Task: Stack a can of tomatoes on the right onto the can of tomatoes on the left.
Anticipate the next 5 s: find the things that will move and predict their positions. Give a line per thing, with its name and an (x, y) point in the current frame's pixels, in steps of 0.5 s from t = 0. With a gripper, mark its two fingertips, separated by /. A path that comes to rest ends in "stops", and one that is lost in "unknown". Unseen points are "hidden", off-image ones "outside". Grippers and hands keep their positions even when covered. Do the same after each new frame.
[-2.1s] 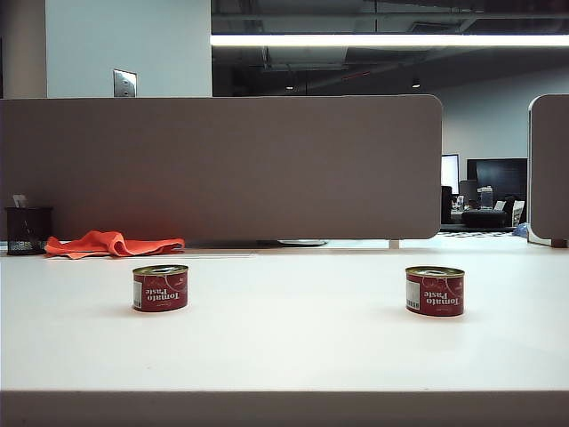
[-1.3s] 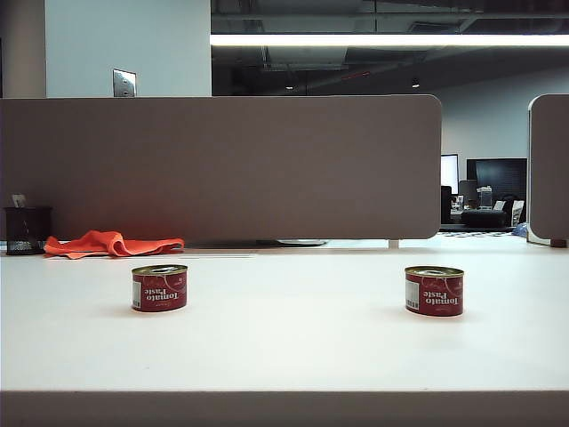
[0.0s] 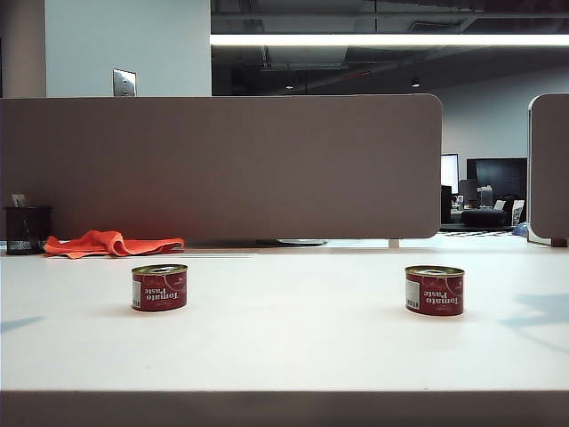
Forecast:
red tomato paste can: (435, 291) (435, 291) (435, 291) (435, 291) (435, 291) (435, 291) (423, 267) (380, 219) (223, 153) (178, 220) (163, 232)
robot's left gripper: outside outside (72, 10)/(72, 10) (72, 10)/(72, 10) (70, 13)/(70, 13) (64, 14)/(64, 14) outside outside outside outside (45, 1)/(45, 1)
robot's right gripper: outside (477, 69)/(498, 69) (416, 162)/(479, 170) (405, 247)/(467, 241) (405, 281)/(468, 275) (402, 292)/(465, 288) (413, 291)/(456, 288) (365, 215)/(405, 216) (199, 146)/(241, 151) (150, 224)/(194, 220) (134, 237)/(180, 232)

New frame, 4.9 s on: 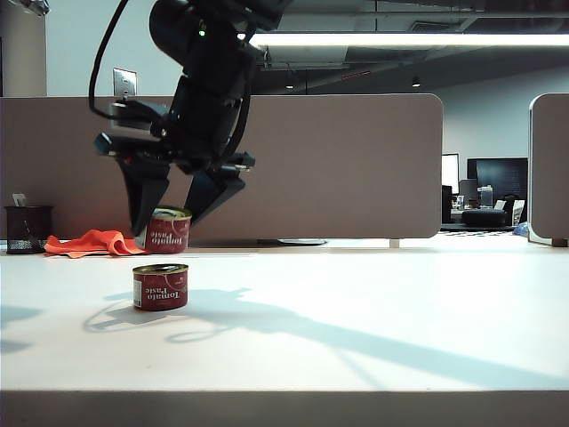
red tomato paste can: (164, 230) (160, 250) stops
robot's left gripper: (45, 1)/(45, 1) (45, 1)/(45, 1) (45, 1)/(45, 1) outside outside outside outside outside outside outside outside
robot's right gripper: (135, 232)/(180, 228) (121, 243)/(181, 237) (132, 136)/(185, 141) outside outside outside outside outside outside outside outside

